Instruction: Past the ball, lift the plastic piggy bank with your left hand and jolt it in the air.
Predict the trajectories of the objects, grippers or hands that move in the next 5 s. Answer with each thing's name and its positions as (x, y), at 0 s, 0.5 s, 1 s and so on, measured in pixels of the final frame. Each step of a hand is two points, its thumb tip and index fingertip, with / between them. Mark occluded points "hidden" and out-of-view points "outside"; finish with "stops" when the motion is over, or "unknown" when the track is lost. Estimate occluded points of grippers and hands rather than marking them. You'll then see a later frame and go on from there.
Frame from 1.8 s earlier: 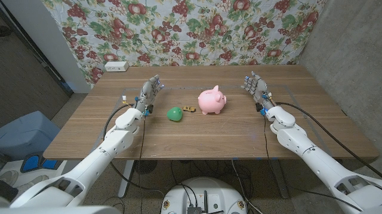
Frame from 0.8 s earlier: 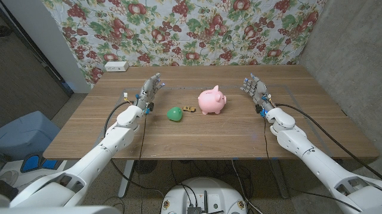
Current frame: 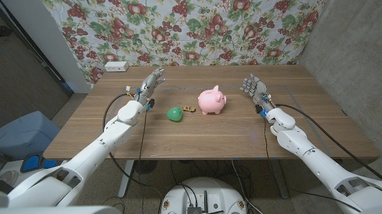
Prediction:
left robot hand: (164, 70)/(161, 71) (167, 67)/(164, 68) (172, 66)/(168, 64) (179, 65)/(174, 61) (184, 65)/(179, 59) (190, 65)/(185, 57) (195, 66)/(192, 56) (200, 69)/(199, 56) (204, 72)/(205, 58) (208, 75)/(210, 61) (210, 81)/(211, 64)

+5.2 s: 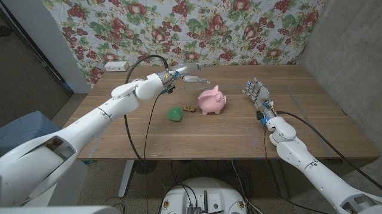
left robot hand: (210, 83)/(211, 65) (210, 89)/(211, 68) (211, 93)/(212, 72) (211, 96)/(213, 76) (212, 99)/(214, 80) (213, 100)/(215, 83) (214, 102)/(215, 85) (215, 105)/(215, 86) (216, 106)/(215, 87) stops

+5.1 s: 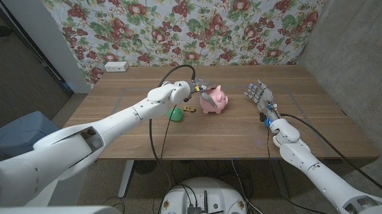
pink plastic piggy bank: (213, 100) (213, 100) (213, 100) (212, 99) (211, 99) (209, 98) (209, 94) (209, 89) (206, 85) (203, 81) (199, 78)
left robot hand: (217, 108)/(217, 86) (216, 109)/(216, 87) (216, 110)/(215, 88) (215, 110)/(214, 88) (215, 110)/(213, 87) (214, 108)/(210, 86) (214, 103)/(208, 81) (214, 98)/(208, 76) (212, 93)/(204, 72) (209, 89)/(199, 69) (206, 85)/(194, 66)

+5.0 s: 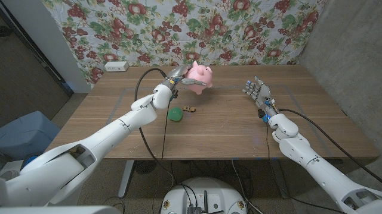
pink plastic piggy bank: (199, 78) (194, 73) (190, 66) (184, 60) (180, 56) (181, 57) (190, 65) (192, 70) (191, 70) (189, 66) (186, 61)
left robot hand: (206, 84)/(193, 66) (202, 78)/(187, 63) (198, 71)/(179, 59) (193, 65)/(172, 56) (190, 61)/(169, 54) (191, 62)/(170, 54) (198, 70)/(179, 58) (200, 75)/(183, 61) (199, 75)/(182, 61) (197, 71)/(179, 58) (195, 66)/(174, 55)

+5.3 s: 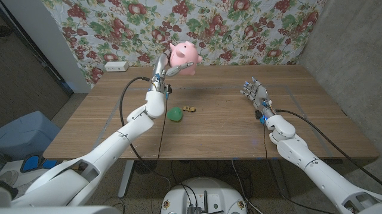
pink plastic piggy bank: (184, 58) (187, 62) (190, 66) (193, 70) (194, 72) (191, 66) (186, 58) (184, 56) (184, 57) (190, 64) (194, 71)
left robot hand: (193, 63)/(172, 53) (196, 67)/(176, 55) (198, 71)/(179, 58) (201, 74)/(183, 60) (201, 76)/(185, 61) (198, 71)/(181, 57) (195, 63)/(175, 52) (193, 61)/(172, 52) (193, 63)/(172, 53) (199, 70)/(180, 56) (202, 76)/(186, 60)

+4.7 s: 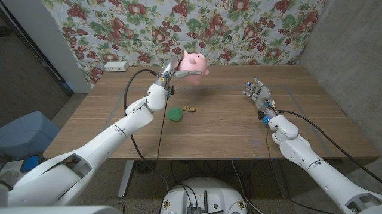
pink plastic piggy bank: (193, 67) (195, 73) (194, 69) (190, 64) (184, 56) (183, 56) (187, 62) (191, 68) (195, 74) (193, 65) (183, 54)
left robot hand: (201, 73)/(183, 58) (203, 78)/(188, 61) (202, 74)/(185, 59) (199, 69)/(180, 56) (193, 62)/(171, 53) (193, 62)/(171, 53) (196, 68)/(177, 56) (199, 74)/(183, 58) (202, 80)/(189, 61) (201, 71)/(183, 56) (193, 59)/(171, 50)

